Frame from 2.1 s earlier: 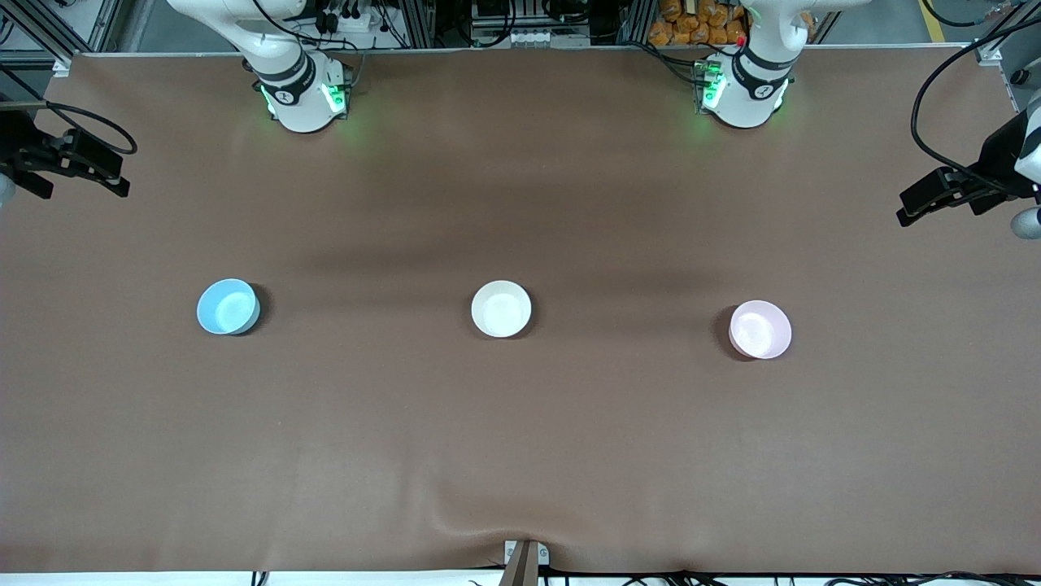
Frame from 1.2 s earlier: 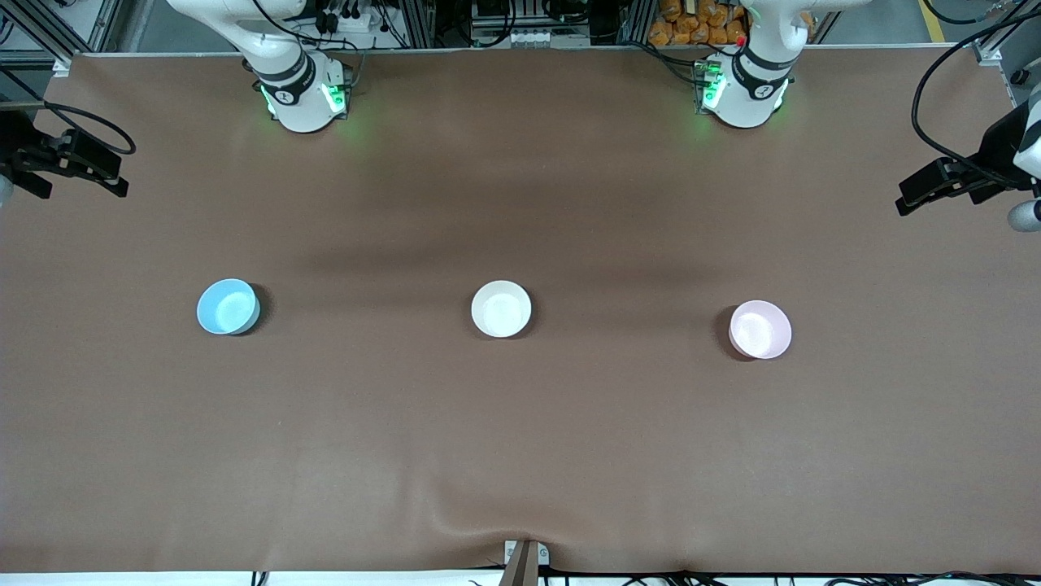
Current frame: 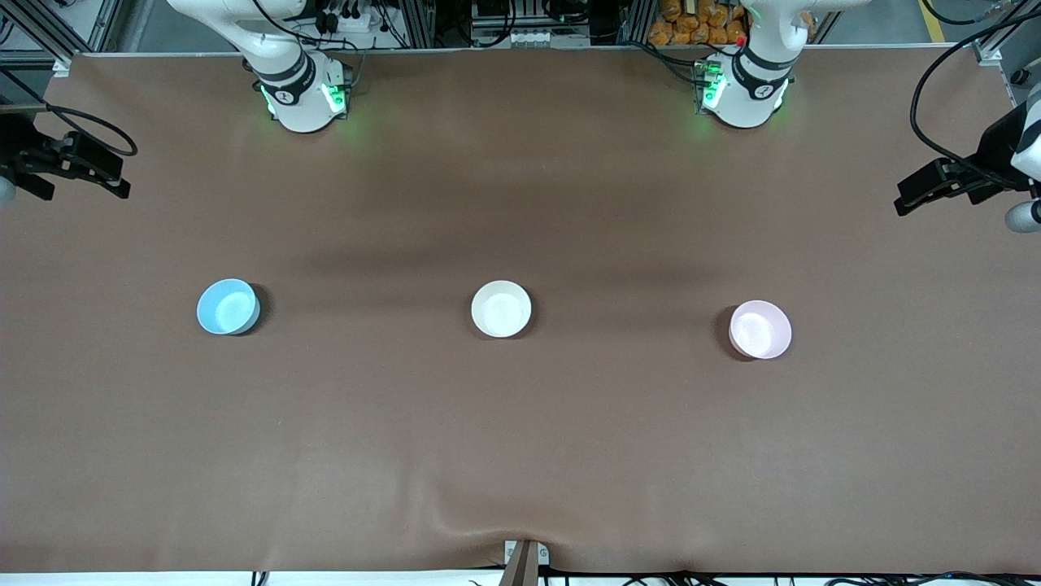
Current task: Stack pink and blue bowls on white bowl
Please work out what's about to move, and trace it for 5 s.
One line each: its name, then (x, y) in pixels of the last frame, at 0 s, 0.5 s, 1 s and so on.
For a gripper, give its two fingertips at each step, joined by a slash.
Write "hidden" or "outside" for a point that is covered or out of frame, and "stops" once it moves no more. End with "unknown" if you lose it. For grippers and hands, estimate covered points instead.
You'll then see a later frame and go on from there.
pink bowl: (760, 329) (760, 329) (760, 329) (760, 329) (760, 329) (760, 329) (760, 329) (749, 328) (733, 326) (717, 324) (646, 324)
robot's left gripper: (901, 210)/(968, 198) (902, 212)/(969, 201) (898, 218)/(965, 207) (893, 220)/(958, 208) (847, 280)/(902, 269) (800, 315)/(845, 305) (781, 326)/(818, 318) (779, 324)/(799, 319) (784, 324)/(785, 324) (742, 323)/(744, 323) (670, 321)/(672, 320)

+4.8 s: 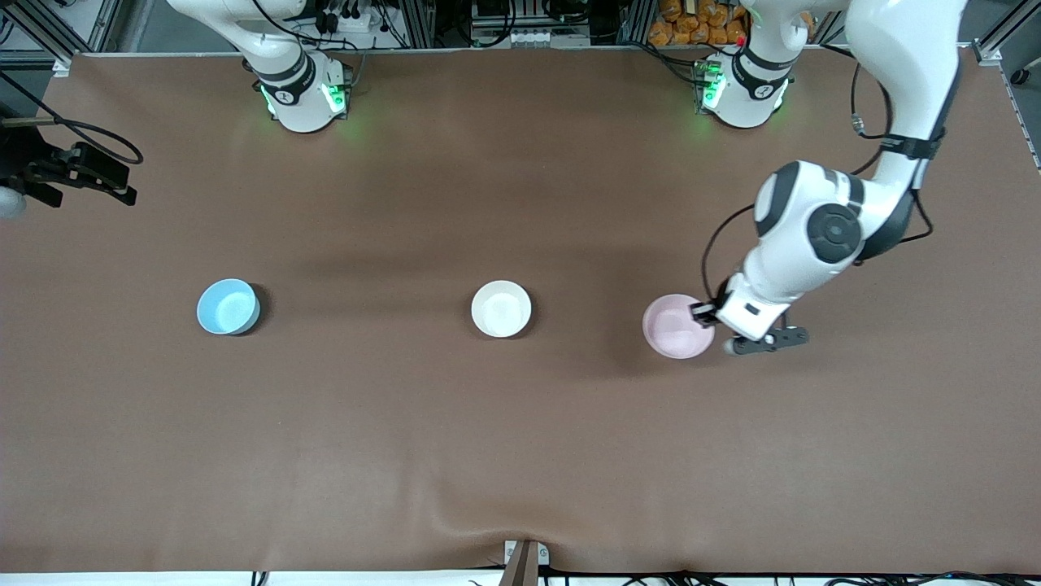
pink bowl: (678, 326) (594, 323) (555, 318) (531, 305) (515, 296) (505, 291) (502, 296) (501, 304) stops
robot's left gripper: (704, 323)/(706, 323) (616, 317)/(618, 316) (580, 312)/(582, 311) (557, 304)/(558, 304) (537, 286)/(539, 286) (530, 286)/(531, 286) (527, 292)/(529, 292) (527, 299)/(528, 299) (520, 308)/(538, 307) (627, 309)/(678, 292) (782, 280)/(835, 252)
robot's right gripper: (63, 201)/(131, 198) (64, 201)/(132, 198) (65, 202)/(133, 200) (66, 203)/(134, 200) (66, 203)/(134, 200) (66, 203)/(134, 200) (66, 203)/(134, 201) (66, 203)/(134, 201) (66, 203)/(134, 201) (52, 213)/(117, 214) (66, 241)/(120, 246)

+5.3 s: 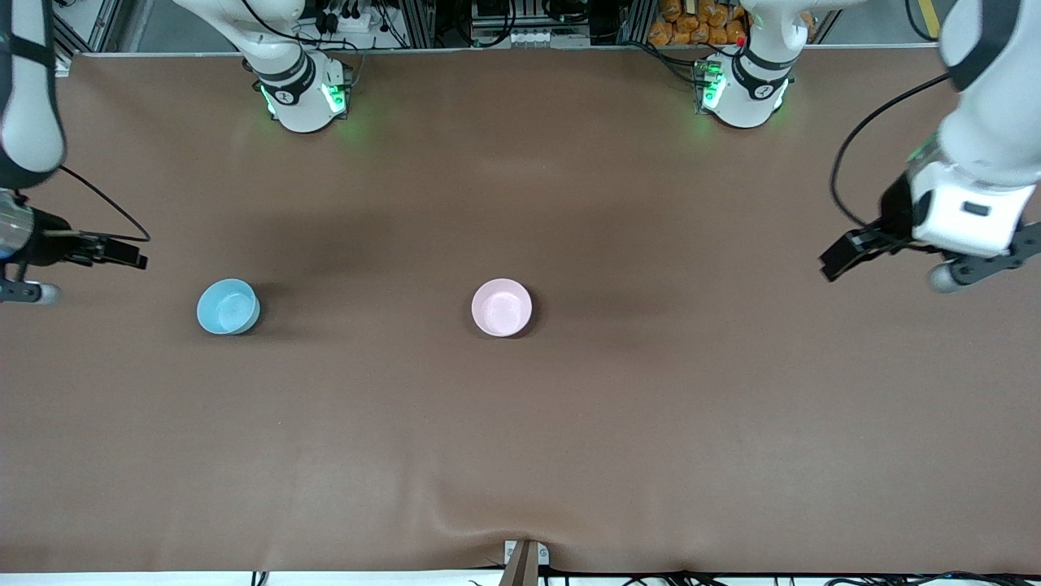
blue bowl: (228, 306) (228, 306) (228, 306) (228, 306) (228, 306) (228, 308) (234, 310) (274, 313) (362, 313) (452, 304) (480, 304)
robot's left gripper: (829, 275)/(884, 250) (862, 253)/(920, 231) (875, 238)/(937, 220) (886, 218)/(951, 204) stops
robot's right gripper: (92, 260)/(141, 263) (138, 279)/(180, 280) (160, 301)/(191, 300) (180, 305)/(200, 305) (194, 309)/(201, 309) (198, 310)/(199, 310) (202, 307)/(202, 307) (240, 309)/(240, 309) (337, 300)/(338, 301) (427, 285)/(428, 285) (469, 284)/(470, 285)

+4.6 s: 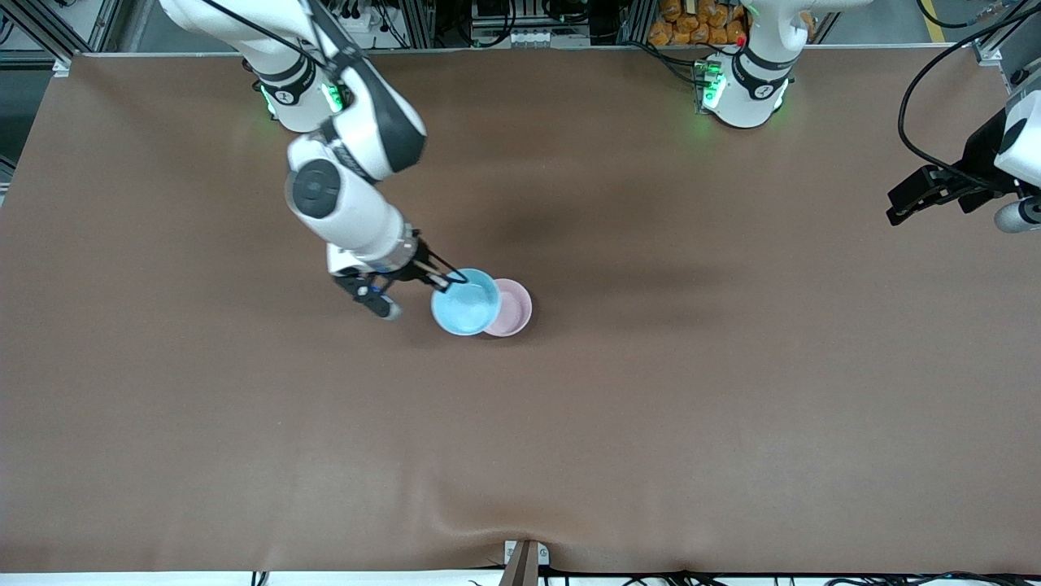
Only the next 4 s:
blue bowl: (465, 303) (483, 305) (498, 306) stops
robot's left gripper: (894, 220)/(959, 208) (887, 221)/(950, 209) (883, 221)/(947, 211) (872, 221)/(937, 213) (877, 222)/(941, 213) (877, 224)/(941, 216) (880, 224)/(944, 216) (878, 231)/(943, 223) (872, 230)/(936, 223)
robot's right gripper: (439, 284)/(440, 285) (470, 286)/(470, 287) (475, 287)/(476, 288) (478, 285)/(479, 286) (471, 284)/(485, 295) (432, 287)/(468, 317) (300, 285)/(343, 313) (173, 271)/(228, 282) (109, 224)/(170, 226)

